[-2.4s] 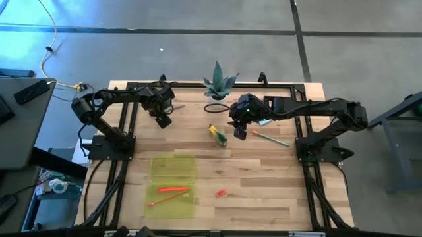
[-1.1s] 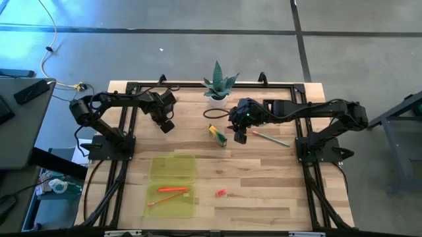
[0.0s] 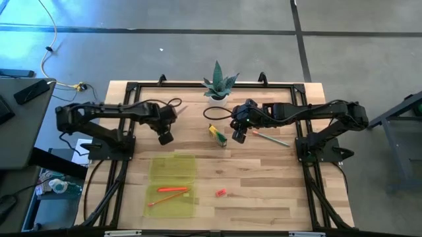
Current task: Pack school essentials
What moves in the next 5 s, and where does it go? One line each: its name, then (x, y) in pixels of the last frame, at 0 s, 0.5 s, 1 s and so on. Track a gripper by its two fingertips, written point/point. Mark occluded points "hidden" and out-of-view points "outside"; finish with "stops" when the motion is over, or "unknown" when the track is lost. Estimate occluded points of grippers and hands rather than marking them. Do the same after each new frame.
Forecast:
green-handled scissors: (171, 117) (172, 137) (170, 161) (166, 181) (168, 191) (169, 201) stops
robot's left gripper: (165, 129)/(165, 130) (166, 148)/(166, 149) (163, 172)/(163, 173) (159, 194)/(159, 195) (158, 212)/(158, 212) (157, 214)/(157, 214) (156, 212)/(156, 213) (158, 208)/(158, 211) (161, 207)/(160, 212) (167, 185)/(167, 190) (168, 156)/(169, 160)
robot's right gripper: (231, 124)/(233, 119) (231, 124)/(234, 118) (234, 125)/(237, 119) (234, 125)/(237, 120) (234, 125)/(238, 120) (235, 130)/(238, 125) (235, 131)/(238, 125) (236, 132)/(239, 127) (241, 133)/(244, 128) (250, 130)/(253, 124) (257, 127)/(260, 121)

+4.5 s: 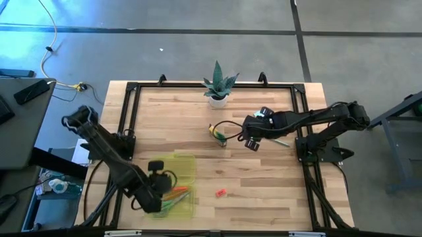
teal pencil with orange eraser cap: (271, 139) (271, 139) (271, 139) (271, 139) (271, 139) (271, 139) (269, 142) (266, 147) (262, 153) (252, 160) (241, 163)
robot's left gripper: (167, 185)/(167, 190) (168, 156)/(169, 160) (171, 146)/(172, 149) (171, 146)/(172, 150) (171, 146)/(172, 150) (171, 146)/(172, 150) (171, 146)/(172, 150) (171, 146)/(172, 150) (170, 147)/(171, 153) (170, 147)/(171, 155) (179, 156)/(179, 165)
robot's right gripper: (250, 130)/(253, 124) (257, 127)/(260, 121) (255, 132)/(257, 127) (255, 133)/(258, 128) (253, 134)/(256, 129) (255, 135)/(258, 131) (256, 133)/(256, 133) (256, 135)/(256, 135) (251, 143)/(252, 142) (240, 155)/(240, 155) (232, 159)/(232, 159)

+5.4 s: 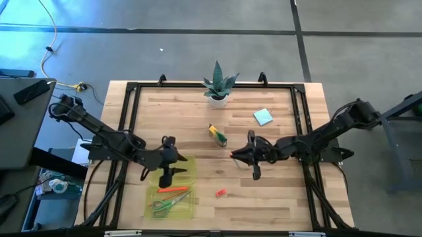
teal pencil with orange eraser cap: (235, 161) (225, 163) (217, 163) (214, 163) (214, 162) (213, 162) (202, 172) (189, 183) (176, 192) (167, 196) (166, 198)
robot's left gripper: (187, 161)/(187, 170) (205, 162)/(205, 171) (214, 161)/(213, 170) (215, 160)/(215, 169) (215, 164)/(215, 165) (215, 165)/(215, 165) (211, 167)/(211, 167) (198, 183)/(198, 184) (175, 197)/(176, 198) (164, 201)/(164, 202) (162, 203)/(162, 204)
robot's right gripper: (230, 156)/(230, 155) (222, 159)/(222, 158) (211, 163)/(211, 162) (210, 162)/(210, 161) (210, 162)/(210, 161) (209, 165)/(209, 159) (214, 167)/(213, 155) (217, 164)/(217, 152) (217, 164)/(217, 152) (218, 165)/(217, 153) (217, 160)/(218, 148)

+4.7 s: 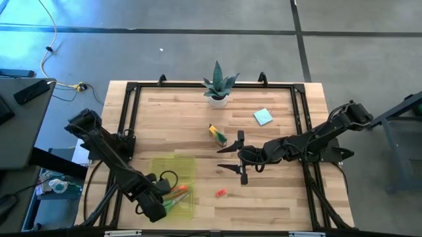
teal pencil with orange eraser cap: (166, 197) (167, 199) (171, 208) stops
robot's left gripper: (162, 202)/(162, 202) (162, 204)/(162, 205) (162, 202)/(162, 206) (166, 200)/(166, 203) (168, 185)/(167, 188) (167, 163)/(168, 165) stops
robot's right gripper: (218, 165)/(217, 153) (217, 159)/(218, 148) (217, 159)/(218, 148) (218, 167)/(217, 156) (218, 170)/(218, 159) (220, 177)/(218, 166) (220, 188)/(218, 178) (225, 193)/(222, 184) (225, 196)/(222, 187) (225, 197)/(222, 189) (226, 193)/(224, 189)

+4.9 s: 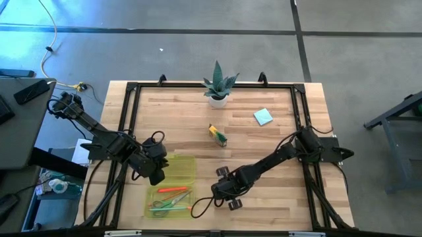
small red pencil sharpener: hidden hidden hidden hidden (198, 198) (187, 195) (180, 191) (182, 191) (184, 193) stops
robot's right gripper: (226, 193)/(224, 189) (226, 193)/(224, 189) (225, 193)/(224, 190) (221, 196)/(219, 193) (204, 201)/(203, 198) (186, 194)/(185, 191) (185, 192)/(184, 189) (187, 194)/(186, 191) (187, 196)/(186, 189) (187, 191)/(186, 183) (188, 182)/(187, 174)

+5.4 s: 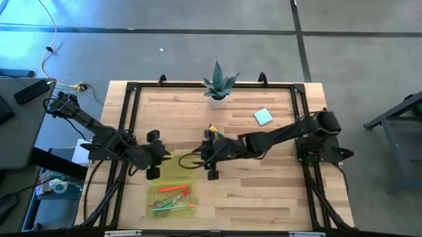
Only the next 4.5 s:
robot's left gripper: (171, 154)/(171, 157) (170, 147)/(170, 150) stops
robot's right gripper: (193, 163)/(192, 153) (216, 140)/(216, 130) (233, 133)/(234, 124) (242, 124)/(244, 115) (257, 117)/(261, 109) (256, 117)/(261, 112) (257, 113)/(263, 109) (260, 112)/(267, 109) (257, 115)/(269, 110) (256, 116)/(270, 109)

